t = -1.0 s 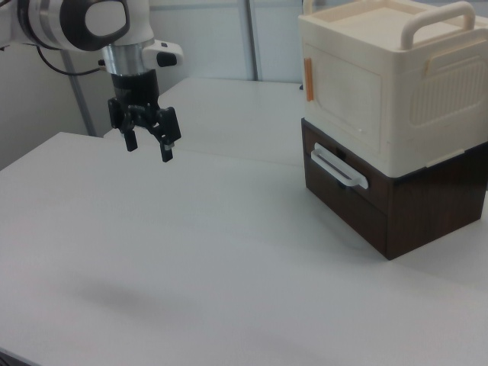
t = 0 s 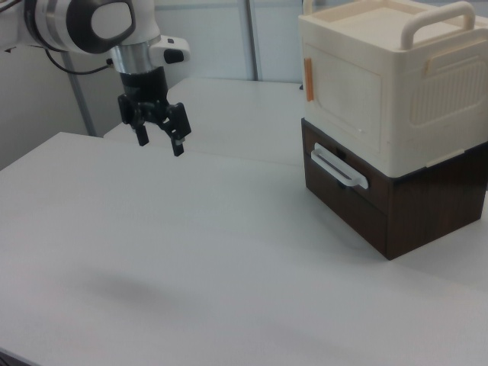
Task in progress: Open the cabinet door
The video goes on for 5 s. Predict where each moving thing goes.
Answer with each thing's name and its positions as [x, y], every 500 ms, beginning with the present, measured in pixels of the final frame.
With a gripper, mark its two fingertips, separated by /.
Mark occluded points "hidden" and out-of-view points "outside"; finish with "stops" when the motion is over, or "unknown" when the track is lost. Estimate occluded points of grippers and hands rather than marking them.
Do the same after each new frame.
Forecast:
cream cabinet door with orange handle: [342, 97] [342, 97] [342, 97] [342, 97] [342, 97] [342, 97] [342, 97] [333, 101] [320, 108] [317, 111] [314, 114]
gripper: [179, 154]/[147, 145] [229, 117]/[200, 107] [279, 96]/[255, 82] [306, 82]/[283, 66] [323, 84]/[302, 69] [317, 76]/[305, 68] [314, 71]/[309, 68] [292, 81]/[287, 78] [258, 105]/[250, 101] [234, 134]/[204, 119] [194, 152]/[163, 140]

